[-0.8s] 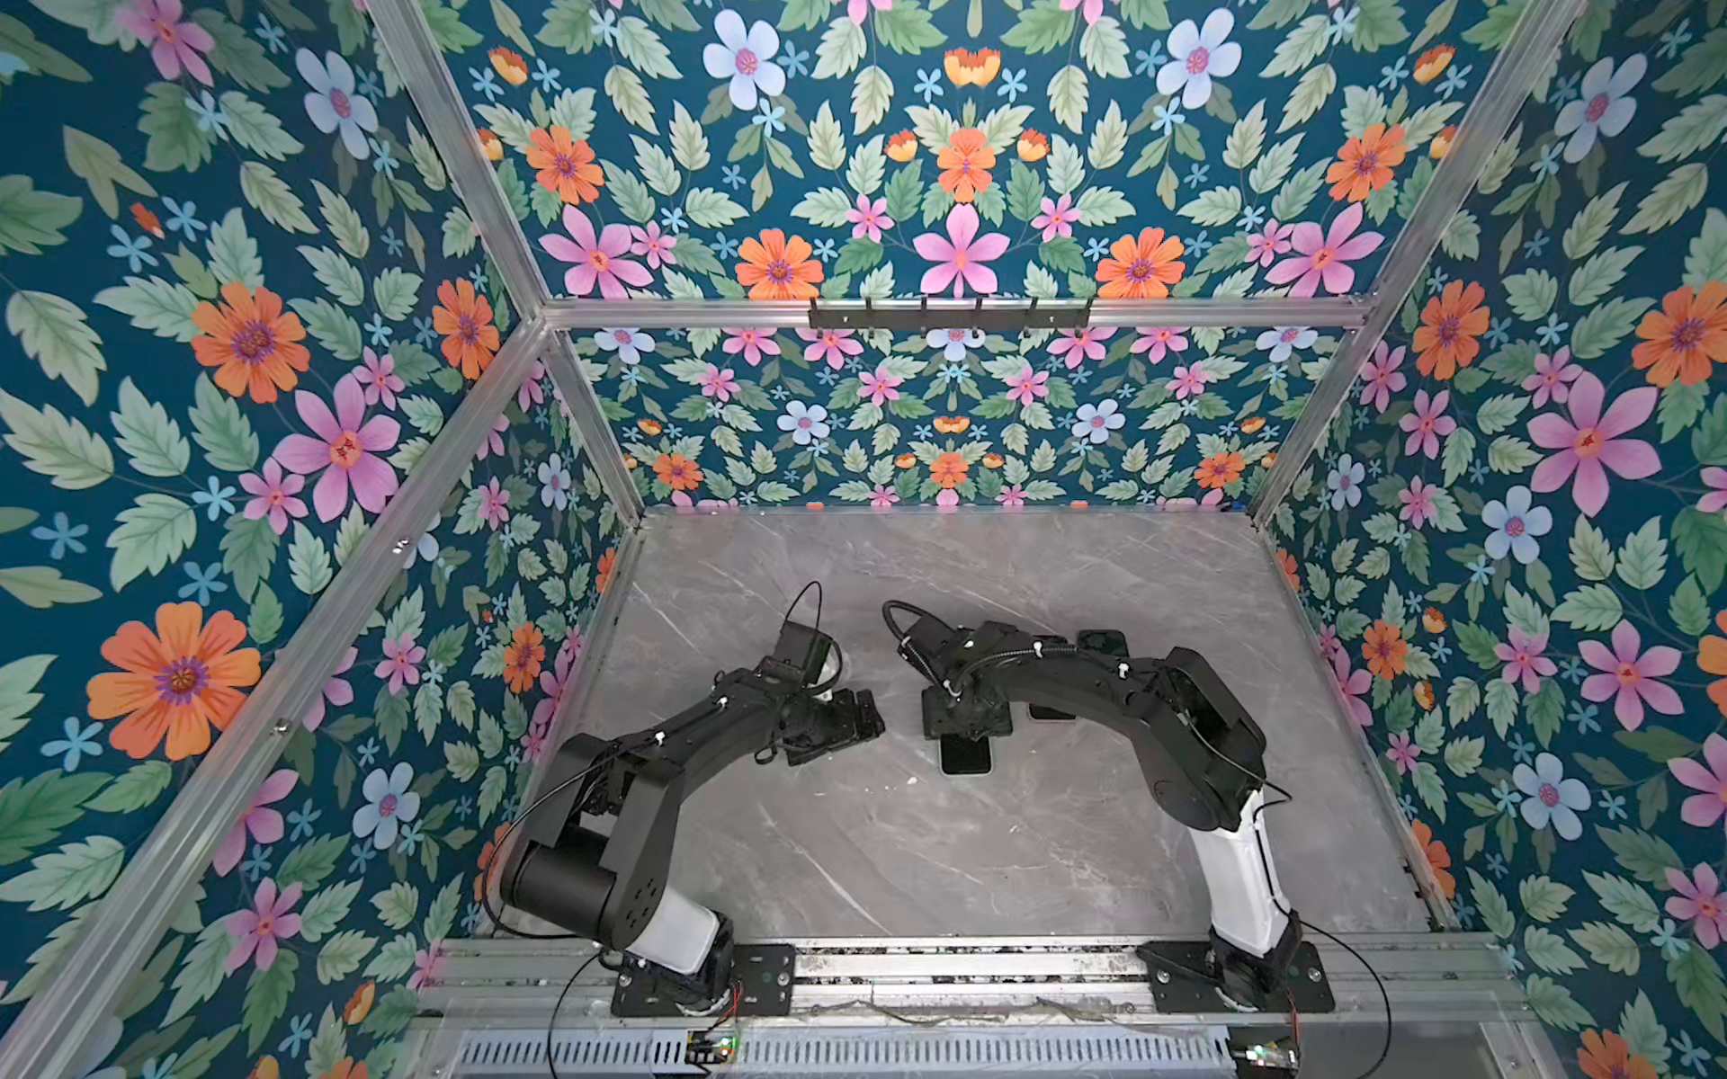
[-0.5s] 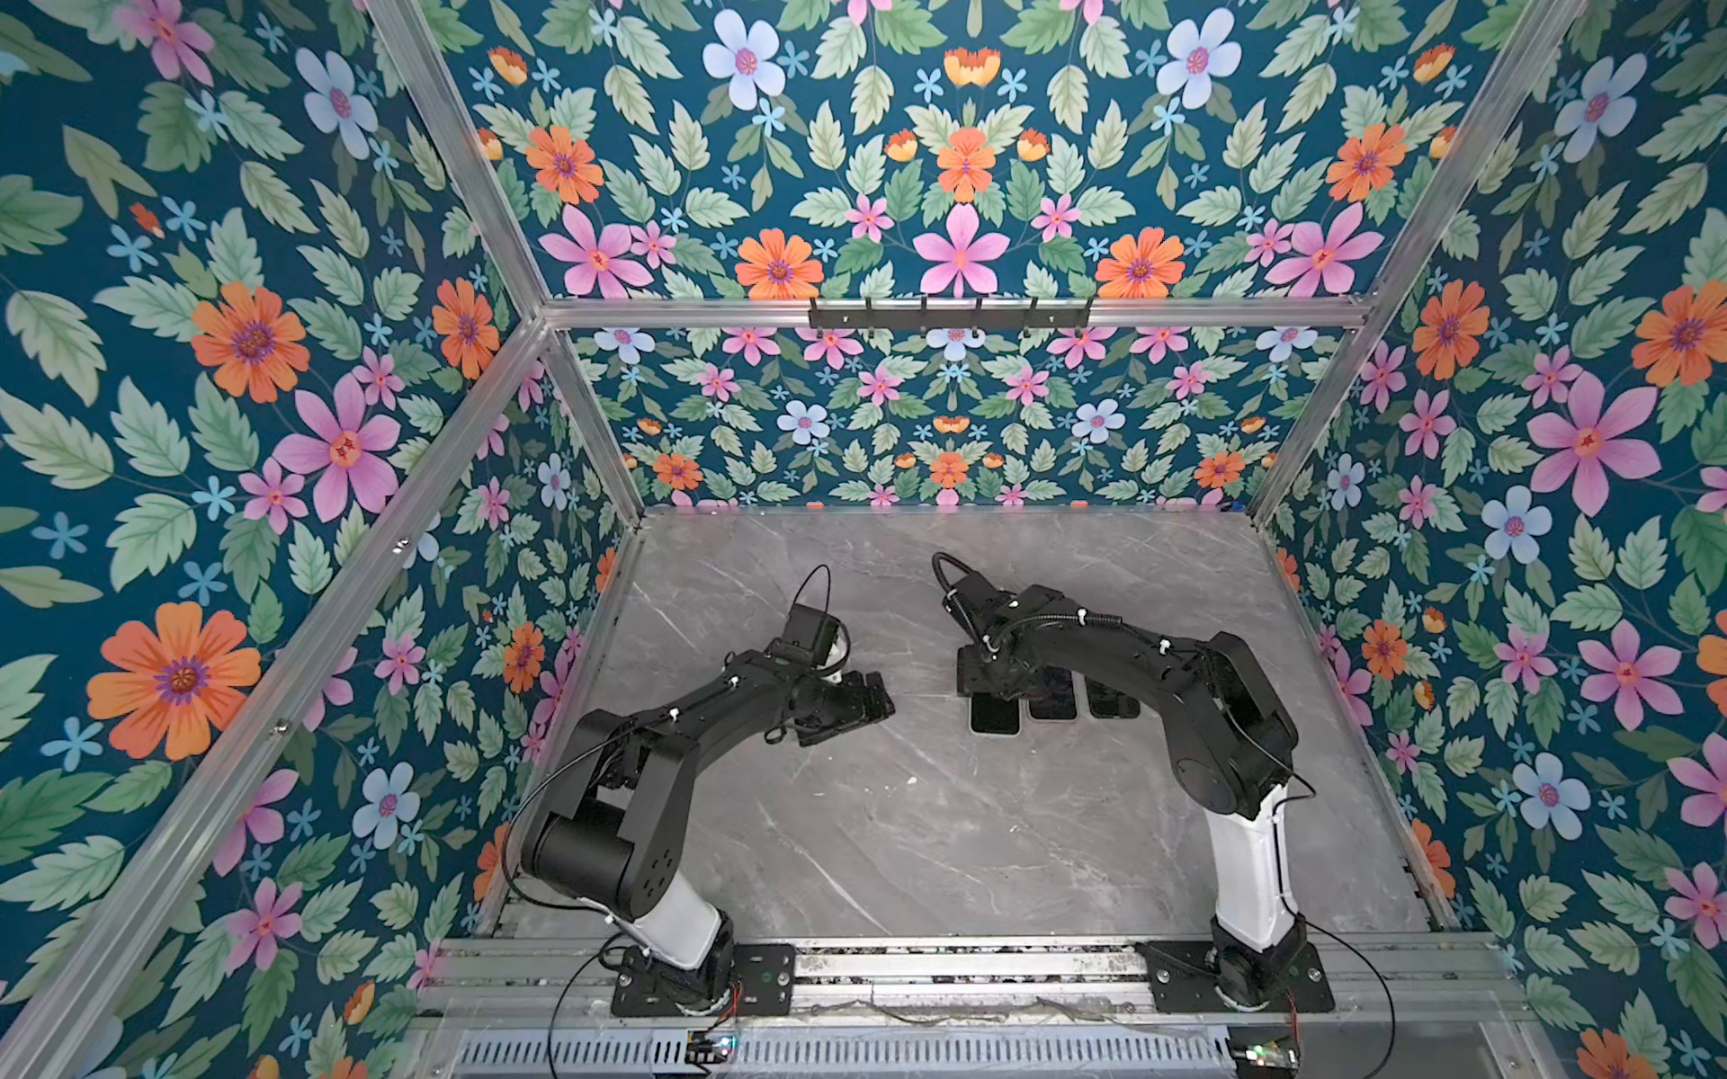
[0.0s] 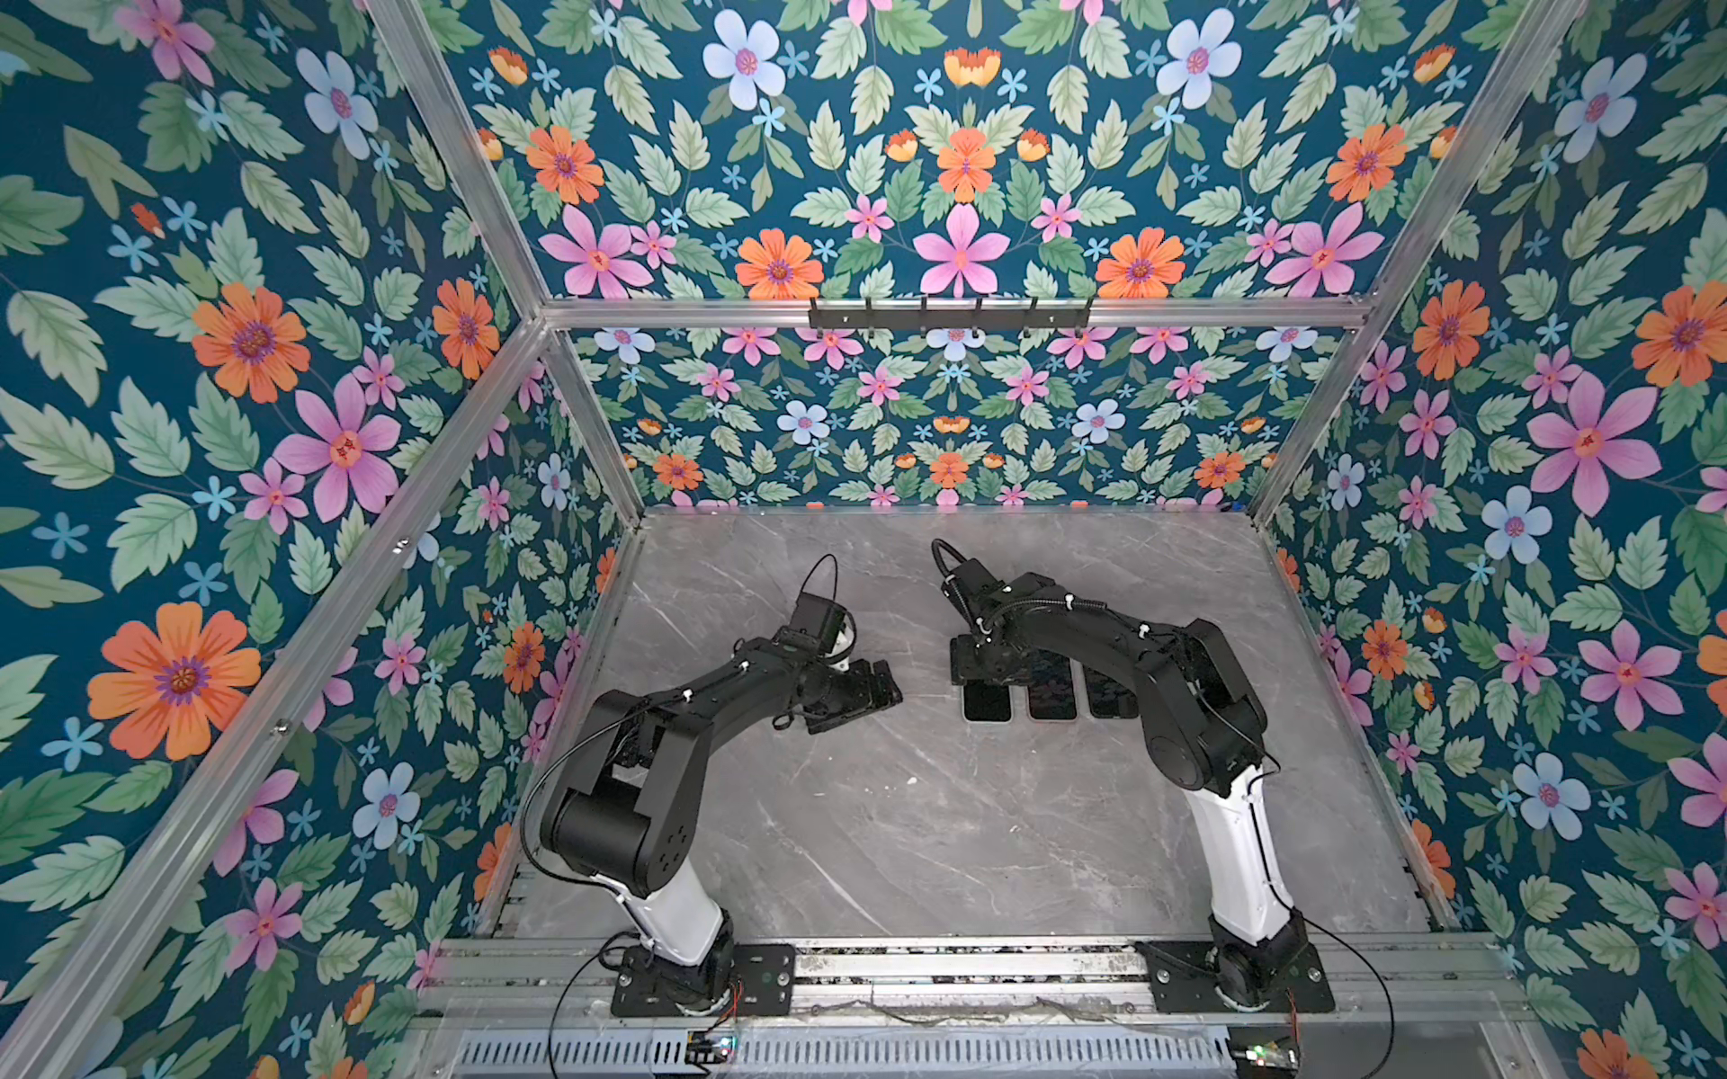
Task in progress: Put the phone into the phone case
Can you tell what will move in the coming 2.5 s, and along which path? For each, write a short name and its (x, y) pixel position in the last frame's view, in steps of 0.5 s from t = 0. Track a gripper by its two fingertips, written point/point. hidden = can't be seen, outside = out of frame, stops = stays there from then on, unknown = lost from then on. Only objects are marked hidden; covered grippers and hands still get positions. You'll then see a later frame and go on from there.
robot's left gripper: (850, 716)/(899, 698) (849, 719)/(898, 702) (816, 692)/(868, 682) (742, 669)/(807, 662) (690, 671)/(746, 666) (684, 652)/(749, 646)
robot's right gripper: (964, 677)/(1008, 677) (962, 679)/(1010, 679) (971, 683)/(1031, 675) (1118, 668)/(1179, 665) (1158, 656)/(1224, 662) (1142, 661)/(1204, 664)

